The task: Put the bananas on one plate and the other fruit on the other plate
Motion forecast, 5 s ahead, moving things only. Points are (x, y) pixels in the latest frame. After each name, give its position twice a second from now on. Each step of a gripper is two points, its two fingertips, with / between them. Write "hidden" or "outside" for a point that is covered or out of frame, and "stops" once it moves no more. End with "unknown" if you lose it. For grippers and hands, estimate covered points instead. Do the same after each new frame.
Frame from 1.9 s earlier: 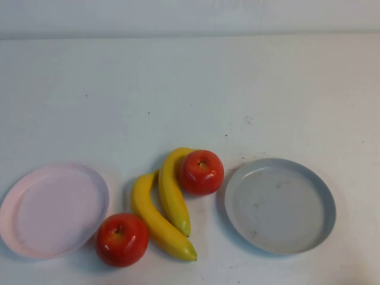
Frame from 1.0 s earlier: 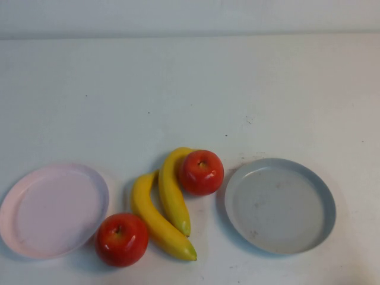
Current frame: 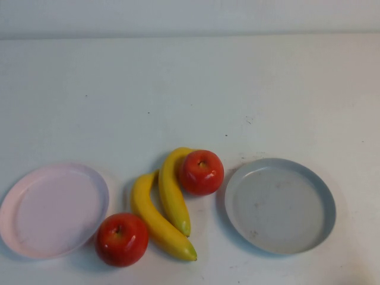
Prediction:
red apple: (121, 240) (121, 240) (121, 240) (121, 240) (121, 240) (121, 240) (120, 239) (120, 238) (120, 235) (108, 220) (70, 197)
robot's left gripper: outside outside (67, 224)/(67, 224) (102, 213)/(112, 221) (103, 200)/(133, 226) (113, 205)/(143, 233) (110, 209)/(139, 237) (111, 216)/(140, 243) (112, 218)/(139, 241) (93, 196)/(123, 216) (49, 182)/(82, 194)

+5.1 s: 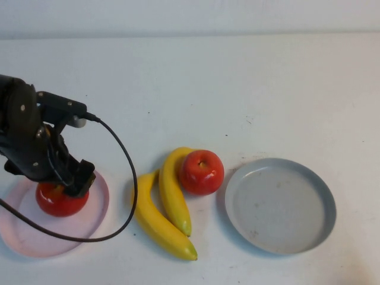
red apple: (62, 192) (67, 186) stops
red apple: (201, 172) (201, 172) (201, 172) (200, 169) (198, 166) (199, 165) (169, 159) (114, 164) (78, 190) (42, 216) (28, 226)
robot's left gripper: (46, 177)/(82, 190) (51, 164)/(91, 175) (149, 130)/(182, 148) (190, 145)/(220, 166) (191, 146)/(218, 168) (193, 147)/(216, 167) (181, 121)/(209, 141) (68, 152)/(105, 165) outside/(38, 219) outside/(45, 209) outside/(6, 183)

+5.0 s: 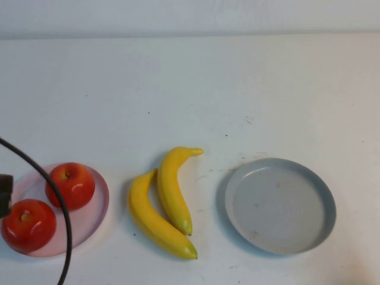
robot's left gripper: outside/(6, 183) outside outside outside outside (6, 275)/(7, 275) stops
robot's right gripper: outside outside outside outside outside outside outside outside outside outside (275, 181)/(275, 181)

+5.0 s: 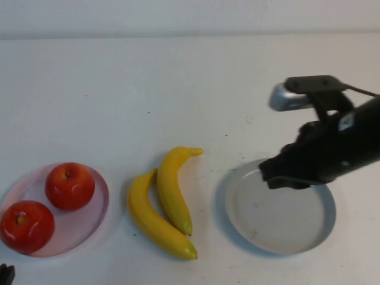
yellow banana: (172, 186) (172, 186) (172, 186) (179, 183) (239, 180) (275, 199) (279, 206) stops
yellow banana: (154, 219) (154, 219) (154, 219) (153, 219) (153, 219) (153, 219) (153, 219) (153, 219) (152, 220) (176, 210) (207, 197)
robot's right gripper: (275, 181)/(275, 181) (177, 200)/(191, 193) (157, 190)/(179, 183) (163, 198)/(180, 192) (217, 182)/(236, 177) (266, 203)/(286, 202) (260, 211)/(288, 209) (198, 203)/(222, 190) (145, 240)/(164, 221) (156, 239)/(171, 227) (206, 200)/(224, 195)

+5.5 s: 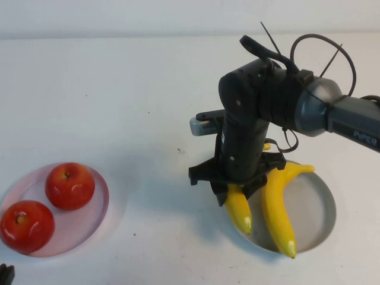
yellow banana: (237, 183) (249, 195) (249, 201) stops
robot's right gripper: (223, 200)/(242, 197) (234, 206)/(254, 203) (234, 214)/(254, 212) (233, 216)/(262, 212) (257, 178)/(260, 177) (337, 232)/(338, 232) (342, 223)/(342, 223) outside outside outside outside

